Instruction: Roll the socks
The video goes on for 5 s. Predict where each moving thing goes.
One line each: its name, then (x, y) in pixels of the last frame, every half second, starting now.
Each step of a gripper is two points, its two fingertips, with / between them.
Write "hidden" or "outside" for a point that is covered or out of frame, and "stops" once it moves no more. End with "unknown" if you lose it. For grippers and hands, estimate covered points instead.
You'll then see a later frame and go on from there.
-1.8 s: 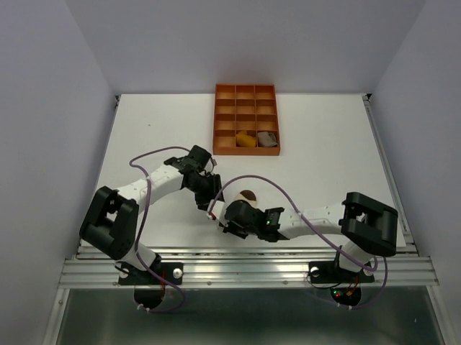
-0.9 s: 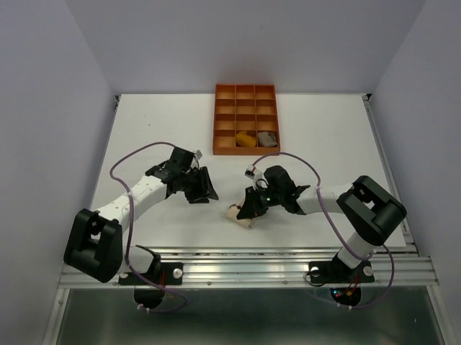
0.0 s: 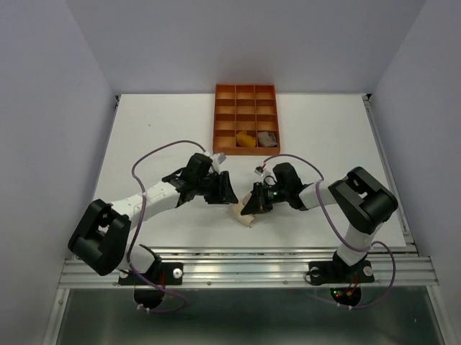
robot's left gripper: (230, 202)/(238, 201) (231, 210)/(238, 209) (237, 208)/(239, 208) (239, 206)/(241, 206) (237, 208)/(239, 208) (237, 208)/(239, 208) (238, 209)/(239, 208) (238, 209)/(240, 209) (236, 208)/(240, 207) (223, 195)/(233, 193) (212, 196)/(222, 194)
robot's right gripper: (242, 213)/(243, 213) (242, 213)/(243, 213) (243, 213)/(244, 213) (246, 207)/(255, 202) (241, 218)/(250, 206) (237, 225)/(246, 211) (241, 223)/(249, 209) (244, 216)/(250, 208) (244, 214)/(246, 211) stops

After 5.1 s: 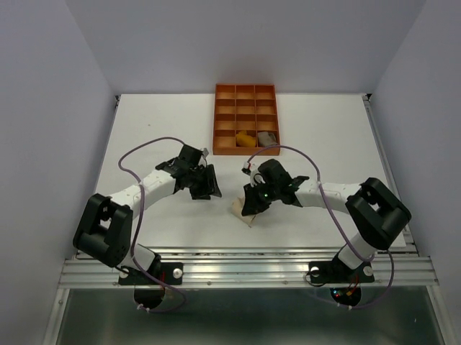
robot's left gripper: (211, 198)/(221, 195) (225, 202)/(234, 201) (231, 203)/(240, 202) (236, 201)/(243, 201) (244, 199)/(245, 199) (246, 199)/(247, 199) (245, 199)/(247, 199) (245, 201)/(247, 201) stops
robot's right gripper: (243, 212)/(245, 211) (246, 209)/(247, 209) (248, 208)/(249, 208) (249, 207)/(250, 208) (249, 203)/(255, 204) (249, 194)/(261, 190) (241, 203)/(253, 191) (242, 217)/(251, 201) (246, 216)/(254, 201) (249, 213)/(256, 200) (248, 209)/(252, 202)

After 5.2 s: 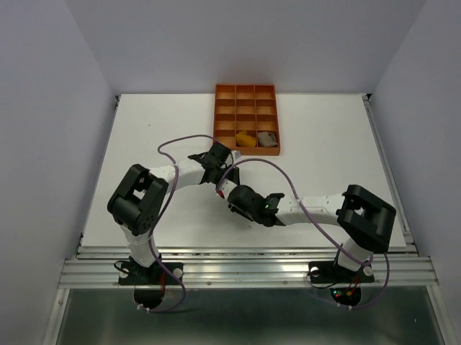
robot's left gripper: (239, 199)/(242, 199) (215, 180)/(221, 178) (227, 185)/(232, 184) (238, 189)/(244, 188) (237, 188)/(244, 188) (230, 184)/(248, 184) (234, 188)/(248, 187) (244, 188)/(246, 188) stops
robot's right gripper: (247, 209)/(251, 202) (244, 201)/(250, 197) (245, 196)/(250, 194) (246, 195)/(251, 194) (246, 195)/(250, 194) (247, 196)/(250, 194) (247, 196)/(250, 195) (247, 196)/(251, 194) (251, 198)/(262, 190) (248, 202)/(259, 189) (244, 206)/(253, 192)

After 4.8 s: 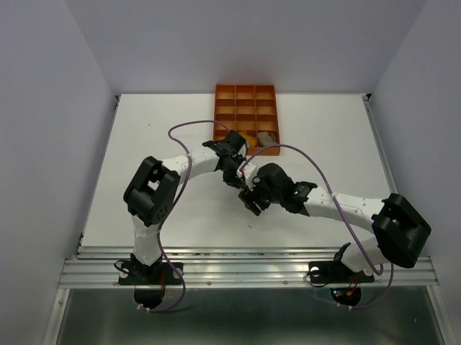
beige and brown socks: (251, 193) hidden hidden hidden hidden hidden hidden hidden (261, 183) (255, 167) (247, 142)
robot's left gripper: (243, 189)/(245, 189) (243, 189)/(245, 189) (243, 189)/(245, 189) (243, 189)/(245, 189) (235, 187)/(243, 187) (221, 184)/(239, 182) (217, 182)/(235, 178) (213, 176)/(230, 171) (212, 166)/(229, 161) (201, 157)/(219, 150) (197, 135)/(212, 129)
robot's right gripper: (245, 206)/(254, 192) (244, 204)/(253, 190) (243, 202)/(252, 188) (246, 204)/(254, 191) (244, 198)/(250, 188) (241, 194)/(246, 185) (239, 193)/(244, 184) (240, 197)/(245, 188) (251, 194)/(257, 187) (255, 175)/(263, 171) (250, 141)/(257, 136)

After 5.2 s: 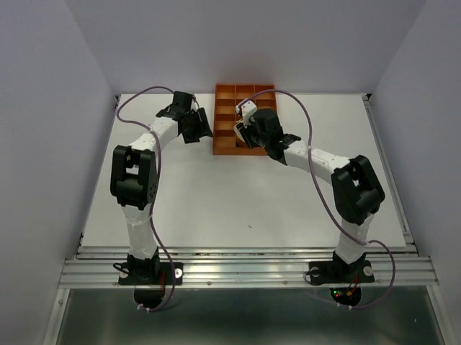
beige and brown socks: (242, 132) (237, 132) (235, 132) (234, 133) (232, 132) hidden hidden (224, 139) (224, 139) (226, 139) (228, 140)
robot's left gripper: (200, 140)/(212, 136) (204, 121)/(216, 117) (208, 123)/(219, 120) (216, 125)/(220, 125) (217, 125)/(219, 125) (217, 126)/(219, 125) (217, 126)/(219, 125) (217, 126)/(219, 125) (217, 125)/(219, 125) (217, 126)/(220, 125) (221, 126)/(223, 126)
robot's right gripper: (245, 135)/(252, 129) (240, 133)/(246, 128) (237, 130)/(244, 125) (237, 134)/(242, 129) (235, 134)/(240, 129) (230, 137)/(234, 131) (226, 142)/(230, 136) (225, 145)/(229, 140) (225, 146)/(230, 141) (225, 145)/(231, 142) (232, 147)/(238, 143)

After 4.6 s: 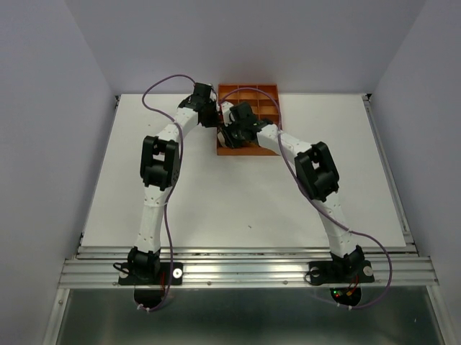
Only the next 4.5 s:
robot's right gripper: (228, 146)/(233, 142) (233, 146)/(238, 143) (229, 147)/(239, 141) (229, 147)/(241, 139) (229, 149)/(241, 140) (225, 141)/(237, 132) (223, 139)/(234, 131) (223, 141)/(231, 134) (225, 142)/(228, 139) (227, 142)/(231, 141)

